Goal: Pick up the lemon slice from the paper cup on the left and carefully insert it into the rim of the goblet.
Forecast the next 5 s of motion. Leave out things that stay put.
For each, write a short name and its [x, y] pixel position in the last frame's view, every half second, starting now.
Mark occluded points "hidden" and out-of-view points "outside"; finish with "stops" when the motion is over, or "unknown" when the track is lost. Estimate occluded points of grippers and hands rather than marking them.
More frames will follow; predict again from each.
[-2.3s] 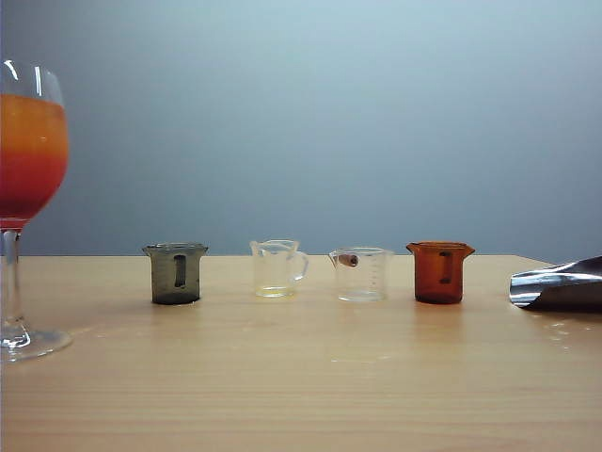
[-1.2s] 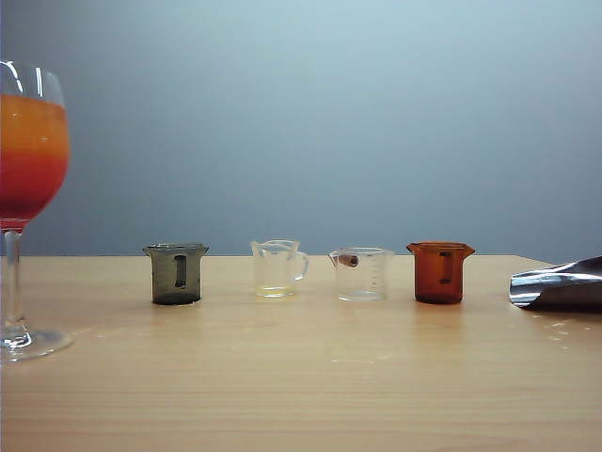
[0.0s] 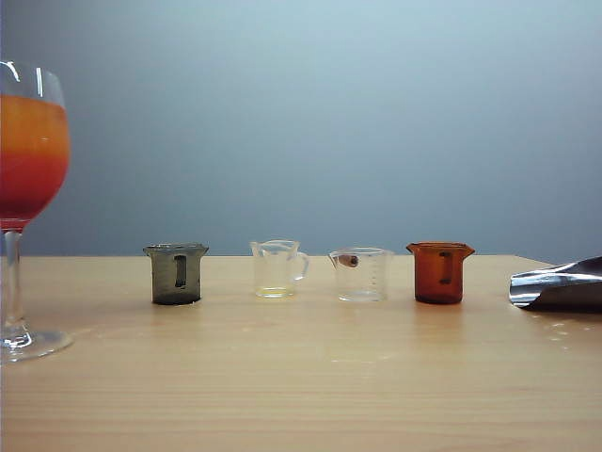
goblet with orange-red cocktail: [24, 193] [24, 193] [24, 193] [27, 193] [29, 193] [29, 193] [29, 193] [29, 193] [36, 193] stops

